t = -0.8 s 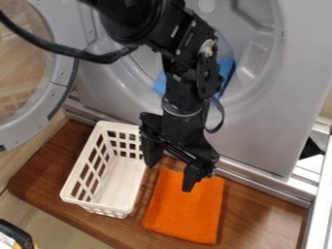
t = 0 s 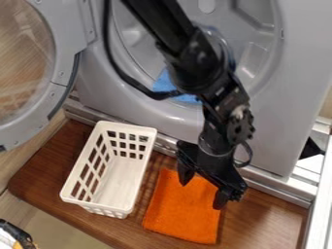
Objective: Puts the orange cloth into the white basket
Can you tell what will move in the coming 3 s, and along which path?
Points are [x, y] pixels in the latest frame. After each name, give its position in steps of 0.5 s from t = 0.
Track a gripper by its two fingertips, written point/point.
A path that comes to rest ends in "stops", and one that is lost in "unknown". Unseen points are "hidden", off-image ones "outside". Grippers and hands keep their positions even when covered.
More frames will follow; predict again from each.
orange cloth: [185, 206] [185, 207] [185, 208] [183, 195] [158, 171] [126, 166] [110, 175]
black robot gripper: [184, 185]/[217, 208] [180, 197]/[208, 216] [183, 207]/[202, 218] [182, 191]/[193, 199] [153, 163]/[165, 171] [121, 158]/[136, 166] [104, 169]/[124, 175]

